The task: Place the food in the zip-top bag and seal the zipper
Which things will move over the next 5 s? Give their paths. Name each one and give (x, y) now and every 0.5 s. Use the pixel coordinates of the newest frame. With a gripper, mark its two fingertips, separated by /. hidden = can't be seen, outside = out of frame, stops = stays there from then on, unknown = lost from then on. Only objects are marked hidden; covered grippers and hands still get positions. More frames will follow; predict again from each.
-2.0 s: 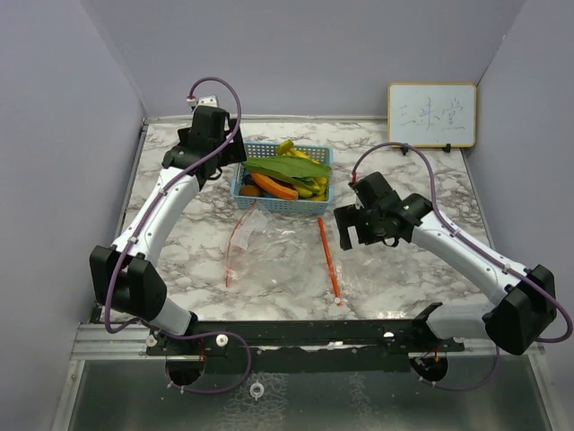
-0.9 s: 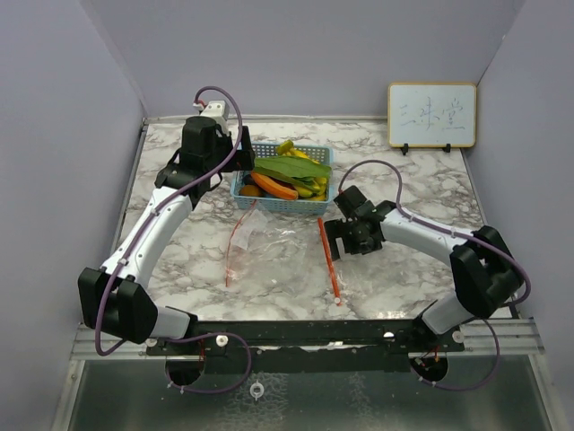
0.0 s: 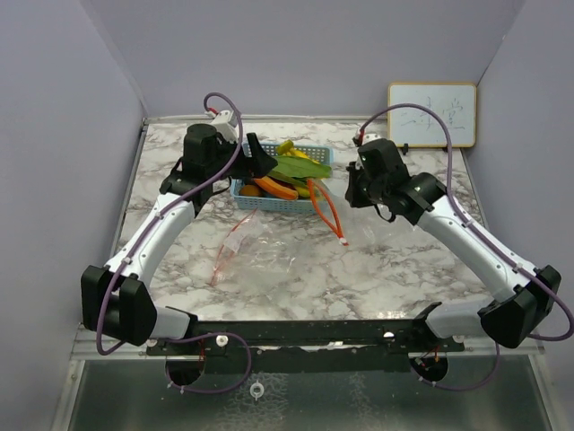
clear zip-top bag with orange zipper: (361, 212) (345, 182) (335, 178) (332, 178) (332, 172) (308, 182) (314, 159) (314, 146) (314, 143) (316, 132) (309, 126)
robot's left gripper: (256, 161)/(277, 162) (272, 169)/(287, 165) (292, 173)/(305, 168) (311, 178)/(314, 176) (301, 167)/(301, 167) (293, 165)/(293, 165) (297, 133)/(297, 133) (305, 131)/(305, 131) (301, 135)/(301, 135) (288, 141)/(303, 137) (304, 146)/(308, 144)
robot's right gripper: (347, 195)/(349, 195) (347, 172)/(349, 172) (339, 167)/(341, 167) (337, 164)/(338, 164) (373, 149)/(375, 149) (327, 139)/(353, 131) (306, 134)/(330, 127) (304, 140)/(330, 135) (332, 147)/(343, 145) (335, 131)/(337, 131) (331, 131)/(332, 131)

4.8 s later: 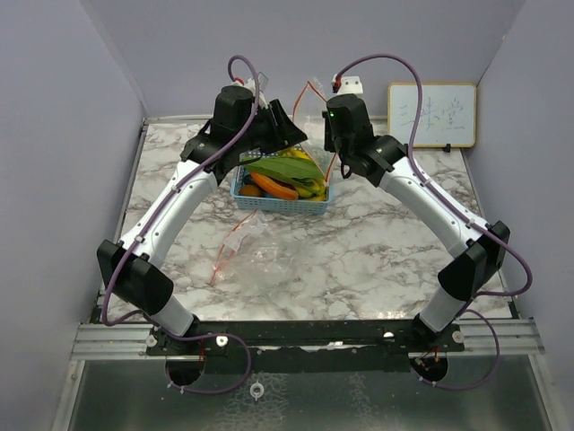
clear zip-top bag with orange zipper: (316, 131) (300, 118) (268, 128) (226, 152) (208, 178) (206, 177) (204, 178) (204, 178) (204, 177) (207, 167) (229, 164)
green leafy vegetable: (288, 169) (288, 169) (288, 169) (288, 169) (288, 169) (286, 172) (286, 173) (285, 176) (286, 177) (299, 160) (327, 139)
robot's left gripper: (296, 140)/(306, 137) (303, 146)/(303, 146) (212, 119)/(212, 118) (181, 143)/(182, 143) (183, 167)/(183, 167) (177, 165)/(178, 165) (176, 167)/(176, 167) (176, 167)/(176, 167) (176, 167)/(177, 167) (177, 160)/(177, 160) (213, 155)/(214, 155)
robot's right gripper: (332, 131)/(334, 131) (332, 130)/(334, 130) (291, 116)/(293, 116) (236, 166)/(248, 163) (259, 156)/(283, 142) (254, 169)/(273, 150) (247, 172)/(262, 153) (254, 166)/(259, 159) (252, 172)/(262, 161) (259, 156)/(264, 152) (314, 106)/(317, 106)

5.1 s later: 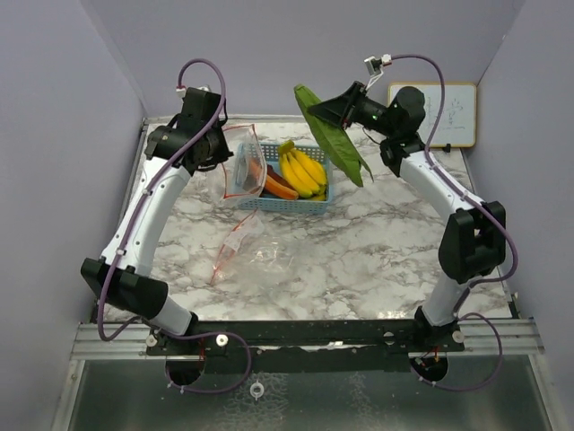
clear zip-top bag with orange zipper: (236, 165) (266, 163) (268, 168) (273, 171) (272, 174) (275, 175) (272, 177) (269, 182) (276, 183) (274, 185) (266, 181)
green leafy vegetable: (334, 136) (325, 126) (292, 111) (282, 114) (283, 123) (292, 131) (298, 144) (303, 155) (311, 162) (309, 163) (303, 163)
robot's left gripper: (222, 156)/(223, 156) (259, 149)/(259, 149) (269, 151)/(269, 151) (272, 152)/(273, 151) (278, 150)/(278, 150) (282, 149)/(282, 149) (284, 145)/(284, 145) (287, 142)/(287, 142) (287, 146)/(287, 146) stops
robot's right gripper: (308, 108)/(310, 108) (309, 93)/(305, 92) (283, 76)/(280, 77) (271, 80)/(272, 82) (281, 91)/(287, 92) (278, 89)/(287, 91) (291, 115)/(301, 116) (288, 127)/(298, 126) (285, 133)/(294, 131) stops

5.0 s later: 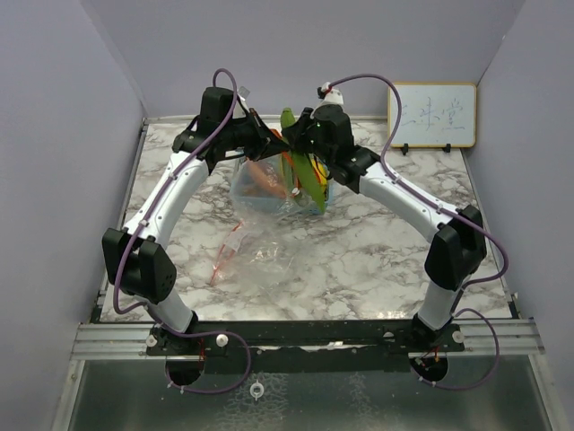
clear zip-top bag with orange zipper: (266, 181) (264, 180) (261, 181) (258, 183) (260, 174) (264, 160) (260, 175) (275, 185) (285, 187) (289, 189) (293, 190)
green leafy vegetable: (303, 163) (291, 151) (292, 158) (292, 165) (283, 144) (285, 126) (282, 156) (295, 168) (305, 182) (307, 187) (307, 189)
robot's left gripper: (289, 147)/(289, 147) (289, 151)/(289, 151) (289, 151)/(289, 151) (291, 148)/(291, 148) (299, 143)/(299, 143) (301, 145)/(301, 144) (303, 141)/(303, 141) (308, 141)/(308, 141) (316, 141)/(317, 141) (319, 136)/(319, 136) (317, 147)/(317, 147)
robot's right gripper: (286, 132)/(289, 133) (288, 117)/(293, 120) (295, 132)/(300, 136) (297, 130)/(303, 134) (292, 109)/(297, 115) (300, 85)/(303, 92) (290, 120)/(293, 126) (295, 128)/(299, 133) (297, 152)/(301, 155) (296, 150)/(308, 153) (317, 137)/(337, 142)

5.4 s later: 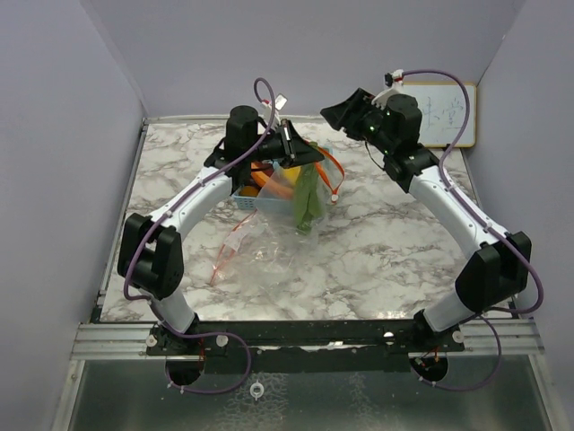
clear zip-top bag with orange zipper: (297, 190) (299, 186) (301, 180) (265, 164) (222, 146) (231, 167) (203, 173) (202, 178) (203, 177) (208, 176) (229, 177)
green leafy vegetable: (308, 191) (309, 188) (309, 183) (255, 175) (192, 167) (220, 182) (184, 195) (188, 201) (190, 199) (189, 196) (216, 192)
orange and dark red food slice: (271, 179) (271, 179) (271, 179) (271, 179) (271, 179) (271, 179) (271, 179) (273, 180) (273, 176) (294, 136) (270, 118)
robot's left gripper: (323, 156)/(323, 156) (324, 154)/(324, 153) (323, 154)/(323, 154) (254, 141)/(254, 141) (214, 119)/(214, 119) (200, 152)/(200, 152) (180, 152)/(180, 152) (175, 156)/(175, 156) (176, 155)/(176, 154) (185, 155)/(185, 155) (212, 155)/(212, 155)
robot's right gripper: (325, 111)/(339, 117) (332, 153)/(342, 157) (331, 155)/(332, 156) (332, 111)/(334, 111) (291, 126)/(301, 125) (281, 137)/(298, 133) (258, 173)/(277, 165) (255, 187)/(274, 175) (271, 177)/(273, 176) (285, 143)/(288, 143) (281, 123)/(282, 123)

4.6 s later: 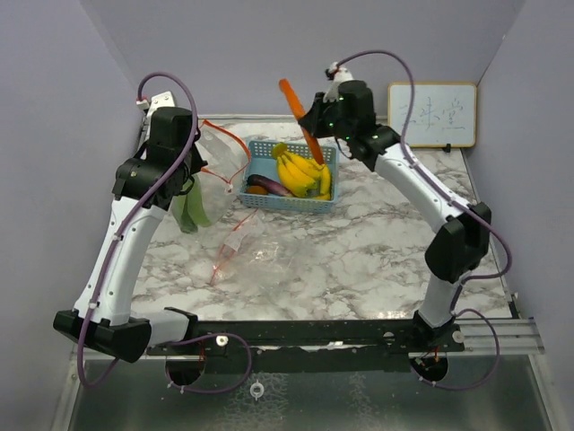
clear zip-top bag with orange zipper: (209, 175) (236, 178) (245, 183) (251, 180) (250, 182) (251, 179) (250, 181) (248, 182) (245, 182) stops
green leafy vegetable: (189, 195) (226, 190) (231, 196) (245, 187) (242, 197) (241, 193) (240, 195) (238, 198) (238, 200) stops
orange and dark red food slice: (301, 121) (258, 117) (260, 91) (239, 106) (256, 132) (253, 151) (256, 163) (257, 173) stops
robot's left gripper: (192, 157)/(192, 157) (219, 155)/(220, 155) (231, 163)/(231, 163) (243, 149)/(244, 149) stops
robot's right gripper: (299, 123)/(301, 123) (270, 121)/(271, 122) (269, 102)/(270, 102) (247, 119)/(249, 117) (261, 146)/(264, 145) (252, 166)/(267, 157) (287, 130)/(305, 128) (270, 153)/(282, 151) (265, 151)/(271, 150) (266, 145)/(280, 141) (269, 152)/(272, 151)

